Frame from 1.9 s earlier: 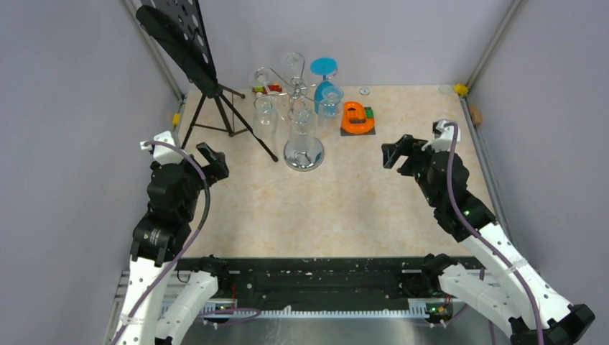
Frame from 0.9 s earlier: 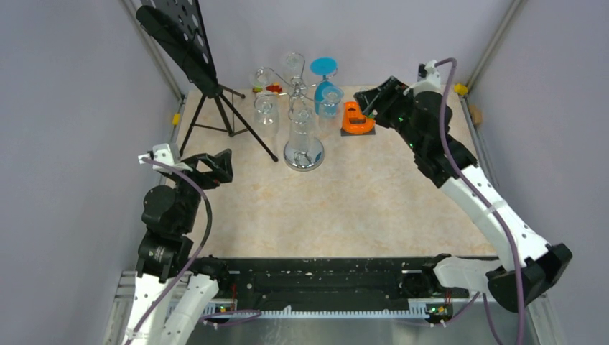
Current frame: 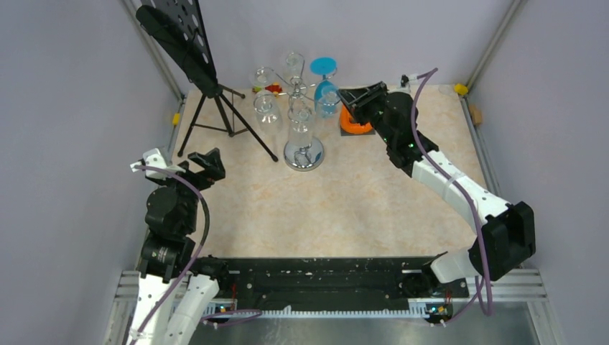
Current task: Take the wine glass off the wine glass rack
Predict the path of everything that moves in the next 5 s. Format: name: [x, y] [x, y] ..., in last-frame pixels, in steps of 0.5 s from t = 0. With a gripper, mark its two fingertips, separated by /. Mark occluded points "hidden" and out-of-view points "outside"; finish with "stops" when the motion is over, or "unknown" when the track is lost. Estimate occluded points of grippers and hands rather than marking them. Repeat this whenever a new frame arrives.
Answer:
clear wine glass: [328, 104] [330, 105] [334, 108] [336, 111] [329, 108] [323, 103] [329, 103] [345, 111] [360, 120] [358, 149] [358, 150]
robot's left gripper: [188, 158]/[216, 147] [187, 159]/[214, 148] [186, 160]/[213, 148] [186, 161]/[214, 149] [186, 162]/[214, 149] [185, 164]/[213, 151] [184, 164]/[212, 151] [188, 163]/[216, 151] [198, 159]/[226, 150] [251, 148]/[268, 153] [298, 153]/[300, 151]
robot's right gripper: [340, 91]/[341, 95] [338, 87]/[338, 88] [338, 87]/[339, 88] [343, 90]/[344, 90] [334, 93]/[334, 93] [325, 85]/[325, 85] [328, 78]/[328, 78] [347, 82]/[347, 82] [368, 98]/[368, 98] [371, 134]/[371, 135] [377, 131]/[377, 132]

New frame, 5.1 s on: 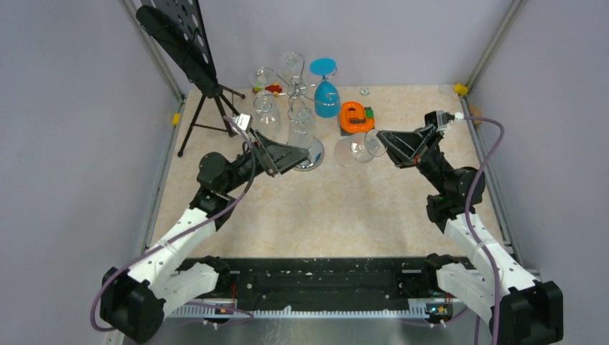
clear wine glass: [358, 149] [358, 150] [350, 149] [342, 149] [327, 154] [304, 162] hidden hidden hidden [240, 203] [240, 203]
robot's left gripper: [307, 154]/[308, 150] [326, 153]/[320, 146] [329, 154]/[323, 148] [330, 155]/[326, 152] [327, 153]/[326, 152] [310, 155]/[310, 155] [276, 186]/[277, 186] [253, 200]/[255, 200] [251, 203]/[253, 203] [243, 200]/[254, 197] [220, 174]/[249, 166]
robot's right gripper: [380, 132]/[380, 132] [381, 135]/[381, 135] [368, 139]/[367, 139] [365, 135]/[364, 135] [364, 134]/[360, 135] [363, 135]/[363, 141] [373, 148]/[381, 158] [371, 152]/[380, 162] [372, 154]/[381, 164] [364, 158]/[373, 169] [354, 148]/[361, 158]

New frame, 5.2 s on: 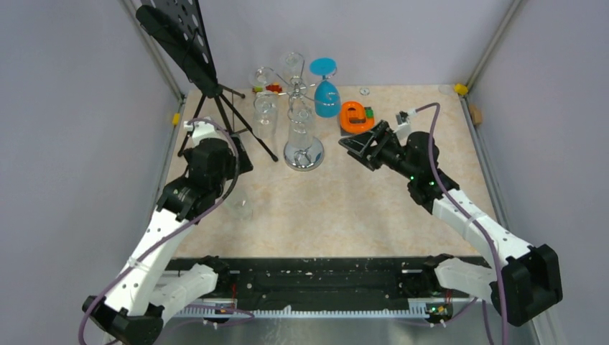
robot's right gripper: [341, 141]/[348, 151] [315, 114]/[318, 123] [309, 114]/[309, 120] [308, 114]/[308, 116] [308, 113]/[309, 113] [311, 111]/[311, 111] [309, 110]/[309, 110] [313, 115]/[313, 115] [305, 117]/[305, 117] [299, 114]/[299, 114] [301, 109]/[301, 109]

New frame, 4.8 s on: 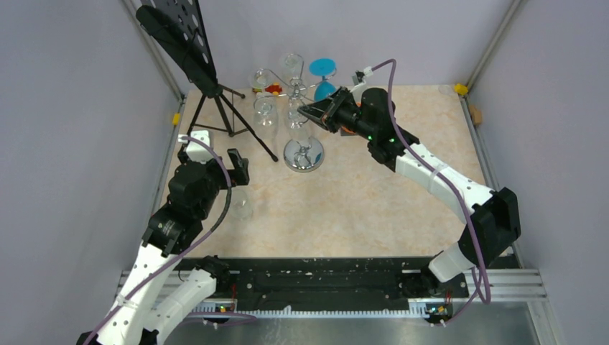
clear wine glass: [298, 122] [302, 123] [309, 123] [321, 127] [331, 141] [332, 152] [324, 158] [323, 158] [321, 163] [313, 163] [294, 169]
robot's left gripper: [215, 160]/[246, 158] [215, 160]/[246, 159] [215, 160]/[246, 159] [216, 160]/[247, 159] [249, 158]/[274, 160] [298, 163]/[303, 158] [307, 165]/[300, 160] [306, 164]/[299, 160] [303, 164]/[303, 164] [304, 167]/[304, 167] [290, 171]/[290, 171]
robot's right gripper: [300, 110]/[300, 110] [304, 107]/[304, 107] [314, 107]/[314, 107] [327, 116]/[327, 116] [343, 135]/[343, 135] [350, 147]/[350, 147] [345, 152]/[345, 152] [349, 153]/[349, 153] [351, 156]/[351, 156] [348, 153]/[340, 158] [368, 163]/[379, 169]

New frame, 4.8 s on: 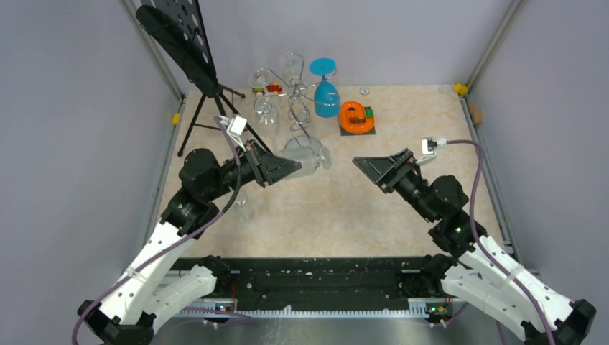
clear wine glass: [304, 161] [272, 187] hidden hidden hidden [275, 207] stops
robot's left gripper: [300, 163]/[300, 163] [271, 193]/[272, 193] [275, 204]/[275, 204] [280, 206]/[280, 206] [283, 208]/[284, 208] [281, 207]/[287, 209] [264, 183]/[292, 189] [245, 143]/[276, 140] [247, 119]/[262, 109] [255, 113]/[264, 106] [253, 113]/[260, 105]
robot's right gripper: [356, 158]/[361, 164] [380, 166]/[397, 173] [376, 168]/[395, 176] [377, 168]/[396, 175] [376, 168]/[395, 176] [374, 168]/[393, 176] [374, 170]/[391, 177] [369, 172]/[383, 180] [362, 169]/[373, 178] [363, 168]/[373, 178] [375, 165]/[385, 174]

